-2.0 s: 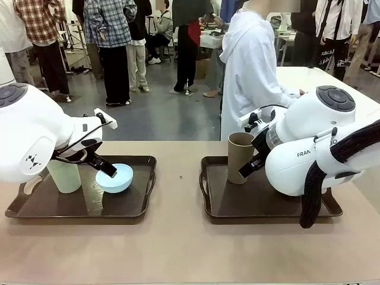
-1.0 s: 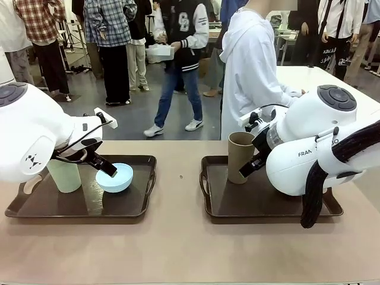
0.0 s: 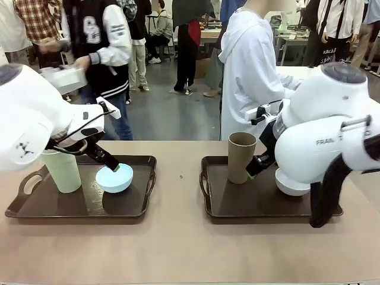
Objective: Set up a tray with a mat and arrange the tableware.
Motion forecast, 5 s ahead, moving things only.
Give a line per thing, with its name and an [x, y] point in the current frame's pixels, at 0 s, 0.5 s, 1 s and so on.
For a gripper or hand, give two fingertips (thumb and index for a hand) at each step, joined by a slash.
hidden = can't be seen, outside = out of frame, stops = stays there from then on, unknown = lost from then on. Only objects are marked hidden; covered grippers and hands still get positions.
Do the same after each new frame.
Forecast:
beige cloth mat: hidden hidden hidden [303, 91] [280, 94] [257, 98] [248, 104] [248, 111] [248, 118] stops
hand on the left: outside outside outside [305, 88]/[306, 91] [275, 91]/[276, 95] [246, 94]/[246, 98] [233, 98]/[232, 103] [230, 103]/[230, 108] [227, 107]/[227, 113] stops
hand on the right: outside outside outside [300, 83]/[309, 91] [282, 86]/[288, 92] [263, 89]/[267, 93] [258, 95]/[261, 99] [262, 103]/[265, 107] [267, 110]/[269, 115] [270, 109]/[273, 114] [272, 110]/[275, 115]
robot's left gripper: [116, 169]/[96, 155] [92, 189]/[72, 173] [86, 190]/[65, 174] [74, 169]/[60, 159] [33, 137]/[35, 141] outside outside outside stops
robot's right gripper: [273, 164]/[250, 175] [301, 175]/[274, 189] [312, 178]/[283, 192] [321, 180]/[293, 182] [358, 170]/[340, 151] outside outside outside stops

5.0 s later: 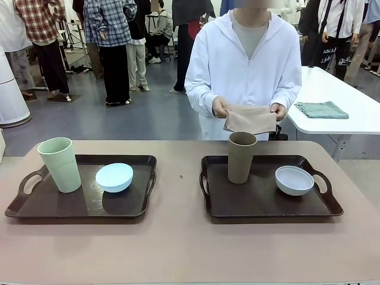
beige cloth mat: [251, 119] [250, 119] [243, 114] [231, 108] [233, 110] [235, 114] [239, 115] [240, 117] [240, 119] stops
hand on the left: [230, 108]/[229, 113] [229, 106]/[229, 112] [229, 98]/[229, 103] [230, 85]/[229, 89] [236, 85]/[235, 88] [244, 89]/[244, 92] [245, 90]/[248, 92] [243, 91]/[247, 92] [240, 91]/[241, 94] [237, 91]/[237, 95] [237, 91]/[236, 96]
hand on the right: [272, 110]/[275, 115] [272, 110]/[274, 114] [266, 110]/[267, 115] [258, 111]/[254, 116] [251, 98]/[248, 104] [249, 89]/[249, 95] [251, 89]/[253, 94] [250, 89]/[252, 94] [247, 90]/[248, 94] stops
robot's left gripper: outside outside outside outside [14, 109]/[10, 116] [80, 114]/[73, 107] [126, 123]/[121, 110] [133, 125]/[128, 112] [152, 133]/[148, 117] [193, 142]/[192, 124] [208, 148]/[207, 130]
robot's right gripper: outside outside outside outside outside/[377, 138] [369, 169]/[341, 152] [360, 170]/[329, 157] [360, 172]/[329, 158] [350, 170]/[321, 158] [330, 167]/[300, 159] [321, 167]/[291, 161]

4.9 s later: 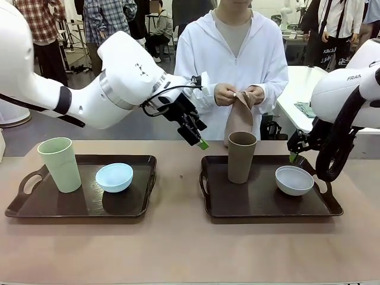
beige cloth mat: [239, 121] [240, 121] [241, 120] [248, 118] [251, 113] [240, 108] [238, 112] [240, 117] [242, 118] stops
hand on the left: [236, 91]/[235, 96] [238, 91]/[238, 96] [238, 90]/[237, 94] [226, 90]/[224, 94] [211, 83]/[209, 87] [225, 65]/[222, 70] [237, 71]/[234, 75] [239, 80]/[242, 81] [238, 83]/[243, 84] [243, 83]/[243, 90] [236, 83]/[236, 89]
hand on the right: [246, 90]/[246, 94] [245, 91]/[247, 95] [248, 90]/[249, 95] [268, 95]/[272, 98] [288, 99]/[293, 103] [274, 120]/[279, 124] [256, 101]/[256, 104] [248, 83]/[244, 88] [249, 84]/[245, 89] [247, 81]/[245, 87] [258, 81]/[255, 86]
robot's left gripper: [206, 147]/[204, 129] [210, 147]/[208, 130] [213, 160]/[212, 143] [223, 168]/[224, 150] [225, 168]/[225, 150] [233, 167]/[232, 149] [235, 167]/[233, 149] [239, 170]/[237, 152] [242, 167]/[242, 161] [241, 168]/[240, 157] [240, 168]/[239, 156]
robot's right gripper: [322, 167]/[292, 161] [321, 166]/[291, 160] [324, 173]/[294, 166] [321, 183]/[292, 175] [317, 182]/[288, 174] [319, 182]/[291, 174] [318, 184]/[291, 176] [318, 184]/[290, 175] [302, 184]/[301, 183] stops

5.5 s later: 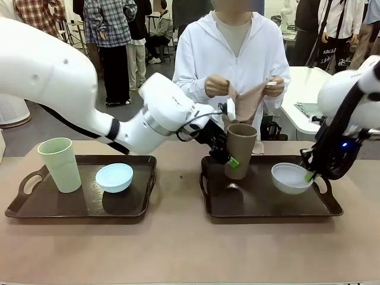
brown cup: [240, 151] [235, 123] [232, 111] [230, 110] [230, 109] [230, 109] [230, 109] [230, 111] [230, 120] [230, 129] [232, 138]
white bowl: [292, 178] [314, 153] [322, 142] [322, 140] [322, 140] [322, 140] [322, 140] [321, 140] [317, 144] [312, 148] [306, 154]
beige cloth mat: [245, 115] [245, 98] [244, 95] [246, 116] [254, 155] [261, 169] [268, 184] [273, 195] stops
hand on the left: [229, 83]/[229, 88] [208, 56]/[208, 59] [196, 53]/[198, 53] [197, 85]/[197, 85] [204, 136]/[200, 141] [204, 142]/[198, 149] [204, 149]/[197, 157] [204, 155]/[195, 163] outside outside outside
hand on the right: [270, 80]/[265, 85] [294, 54]/[290, 59] [307, 51]/[303, 56] [315, 80]/[314, 85] [325, 125]/[330, 130] [319, 134]/[324, 139] [313, 143]/[319, 149] [308, 151]/[314, 156] outside outside outside
robot's left gripper: [237, 166]/[236, 152] [230, 141]/[228, 125] [222, 126]/[220, 108] [225, 129]/[223, 112] [225, 128]/[223, 111] [225, 128]/[223, 111] [225, 128]/[223, 111] [225, 128]/[223, 111] [225, 128]/[223, 111] [225, 132]/[223, 115] [231, 155]/[231, 140]
robot's right gripper: [307, 182]/[306, 181] [337, 154]/[336, 154] [342, 142]/[341, 142] [343, 140]/[342, 140] [344, 140]/[342, 140] [344, 140]/[342, 140] [344, 140]/[342, 140] [344, 140]/[342, 140] [344, 140]/[342, 140] [342, 142]/[340, 142] [320, 160]/[319, 159]

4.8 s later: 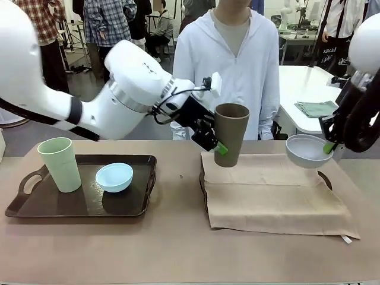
brown cup: [230, 135] [235, 143] [241, 150] [244, 157] [243, 158] stops
white bowl: [309, 151] [301, 159] [294, 166] [287, 173] stops
green cloth mat: [322, 110] [322, 110] [322, 110] [322, 110] [322, 110] [322, 110] [322, 110] [322, 110] [322, 110] [319, 108] [312, 106]
hand on the left: outside outside outside outside outside outside outside outside [330, 110]/[331, 117] [329, 110]/[329, 115] [321, 107]/[320, 111]
hand on the right: outside outside outside outside outside [254, 107]/[256, 112] [266, 104]/[268, 108] [285, 98]/[288, 103] [302, 94]/[306, 99] [307, 96]/[311, 99] [309, 96]/[313, 99]
robot's left gripper: [225, 151]/[226, 134] [238, 156]/[237, 141] [241, 170]/[241, 155] [239, 172]/[240, 157] [238, 176]/[239, 158] [234, 172]/[235, 155] [220, 175]/[223, 161] [190, 147]/[186, 135] [170, 137]/[151, 127] stops
robot's right gripper: [329, 152]/[328, 152] [310, 167]/[309, 167] [305, 169]/[304, 169] [303, 175]/[302, 175] [309, 176]/[296, 174] [314, 172]/[296, 169] [326, 164]/[304, 160] [341, 151]/[315, 148] [359, 141]/[330, 140] stops

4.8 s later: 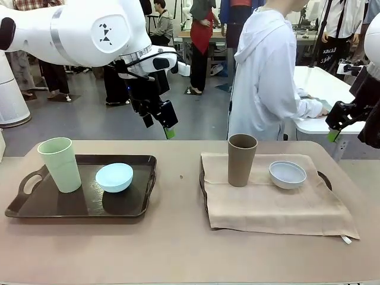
green cloth mat: [318, 107] [303, 105] [290, 105] [279, 109] [236, 112] [198, 111] [161, 110] [149, 113] [123, 113] [106, 113] [110, 119]
hand on the left: [328, 110]/[327, 114] [310, 103]/[309, 107] [295, 103]/[292, 107] [276, 110]/[273, 112] [215, 109]/[217, 112] [184, 103]/[182, 104] [152, 97]/[148, 97] [141, 99]/[136, 98] [113, 100]/[107, 99] [93, 101]/[86, 102] [93, 108]/[85, 109]
hand on the right: [309, 96]/[313, 99] outside [285, 92]/[288, 97] [280, 99]/[283, 100] [248, 102]/[252, 105] [211, 104]/[213, 109] [174, 106]/[175, 114] [162, 110]/[163, 119] [137, 110]/[140, 118] [123, 106]/[126, 114] [130, 110]/[134, 119]
robot's left gripper: [170, 137]/[151, 127] [170, 137]/[152, 127] [170, 137]/[152, 127] [128, 134]/[108, 127] [68, 126]/[44, 125] [23, 122]/[3, 132] outside outside outside stops
robot's right gripper: [360, 141]/[331, 140] [360, 141]/[331, 140] [360, 141]/[331, 140] [375, 143]/[345, 141] outside/[370, 149] outside outside outside outside stops

